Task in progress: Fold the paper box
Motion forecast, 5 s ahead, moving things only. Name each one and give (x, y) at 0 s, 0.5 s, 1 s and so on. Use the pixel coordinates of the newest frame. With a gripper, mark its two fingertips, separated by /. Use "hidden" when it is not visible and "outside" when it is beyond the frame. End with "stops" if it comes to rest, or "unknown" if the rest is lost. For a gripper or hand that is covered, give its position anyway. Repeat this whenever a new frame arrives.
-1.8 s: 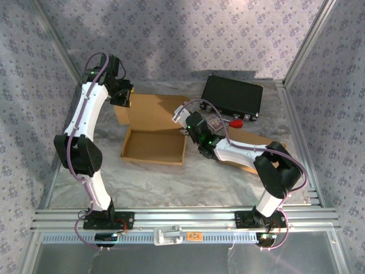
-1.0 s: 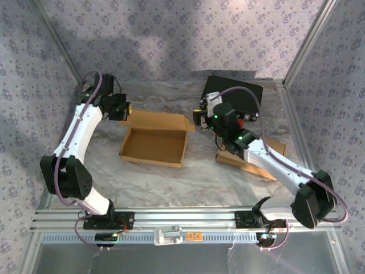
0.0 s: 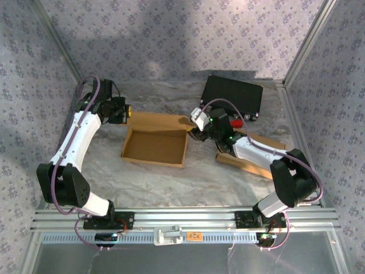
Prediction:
brown cardboard box: (156, 139) (156, 137) (157, 135) (159, 133) (160, 132) (160, 128) (160, 122) (159, 116) stops
robot's left gripper: (130, 112)/(130, 111) (129, 114)/(130, 109) (105, 117)/(111, 113) (115, 116)/(124, 116) (120, 105)/(128, 107) (127, 108)/(131, 109) (128, 108)/(128, 108) (128, 103)/(129, 103) (129, 102)/(130, 102) (131, 106)/(131, 106) (131, 109)/(132, 109)
robot's right gripper: (189, 128)/(196, 120) (189, 122)/(189, 122) (193, 122)/(193, 122) (195, 122)/(195, 122) (194, 122)/(194, 122) (194, 121)/(195, 121) (189, 111)/(189, 111) (186, 101)/(186, 101) (184, 96)/(185, 96) (185, 100)/(186, 99) (184, 107)/(194, 108)

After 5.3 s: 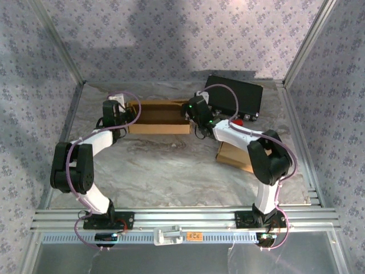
brown cardboard box: (160, 116) (160, 117) (160, 118) (160, 118) (163, 117) (164, 117) (163, 124) (161, 133) (162, 135) (163, 135) (167, 135)
robot's left gripper: (132, 110)/(132, 110) (133, 110)/(133, 110) (132, 111)/(133, 110) (133, 111)/(133, 111) (129, 120)/(134, 118) (122, 131)/(128, 129) (125, 128)/(132, 123) (130, 150)/(138, 144) (129, 152)/(136, 147) (130, 150)/(137, 145) (125, 143)/(131, 137)
robot's right gripper: (185, 107)/(197, 110) (188, 106)/(198, 113) (177, 94)/(181, 107) (175, 101)/(175, 103) (177, 109)/(177, 109) (179, 116)/(179, 116) (181, 130)/(181, 130) (181, 142)/(185, 149) (192, 120)/(202, 126) (187, 130)/(195, 131) (192, 130)/(199, 131)

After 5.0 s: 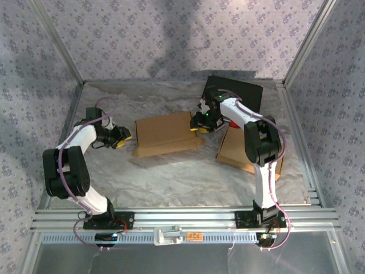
brown cardboard box: (167, 135) (167, 135) (162, 132) (157, 130) (155, 128) (154, 127) (152, 124) (166, 126) (171, 135) stops
robot's left gripper: (125, 142)/(131, 137) (134, 142)/(139, 136) (133, 142)/(136, 139) (129, 143)/(130, 141) (127, 144)/(128, 142) (126, 144)/(127, 142) (123, 144)/(126, 138) (141, 109)/(152, 113) (155, 133)/(161, 148) (157, 131)/(161, 148) (152, 125)/(159, 142)
robot's right gripper: (192, 130)/(199, 131) (192, 127)/(201, 130) (189, 130)/(199, 134) (185, 126)/(196, 132) (180, 115)/(191, 120) (170, 115)/(179, 121) (169, 114)/(173, 119) (186, 118)/(190, 127) (191, 129)/(195, 139) (192, 131)/(196, 141) (194, 131)/(197, 140)

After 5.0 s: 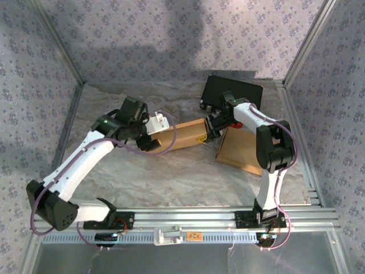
robot's left gripper: (152, 125)/(159, 142) (160, 132)/(164, 149) (161, 134)/(164, 145) stops
robot's right gripper: (194, 131)/(197, 140) (190, 132)/(194, 141) (198, 123)/(203, 139) (212, 106)/(220, 112) (207, 121)/(217, 116) (203, 120)/(208, 117) (205, 119)/(205, 119) (203, 119)/(207, 116) (204, 119)/(206, 118) (203, 118)/(203, 118) (203, 123)/(203, 123)

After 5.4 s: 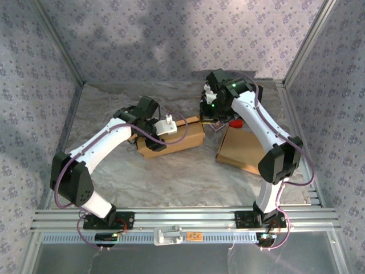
robot's left gripper: (161, 134)/(165, 146) (162, 132)/(166, 144) (163, 134)/(166, 146) (165, 132)/(168, 144) (166, 133)/(169, 144) stops
robot's right gripper: (202, 122)/(203, 122) (203, 120)/(203, 120) (203, 125)/(203, 125) (204, 124)/(204, 124) (204, 126)/(204, 126) (204, 125)/(205, 125) (206, 125)/(211, 126) (204, 123)/(213, 122) (206, 124)/(208, 123) (205, 122)/(205, 122) (204, 124)/(205, 124)

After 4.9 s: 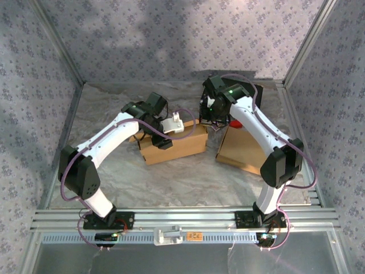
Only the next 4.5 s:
robot's left gripper: (168, 135)/(170, 145) (168, 135)/(171, 145) (165, 131)/(170, 143) (161, 130)/(169, 144) (159, 124)/(169, 137) (145, 115)/(157, 124) (119, 133)/(132, 135) (121, 140)/(132, 143) (128, 139)/(133, 140) (133, 140)/(134, 140)
robot's right gripper: (204, 124)/(204, 124) (206, 126)/(206, 126) (206, 127)/(206, 127) (204, 129)/(204, 129) (202, 131)/(202, 131) stops

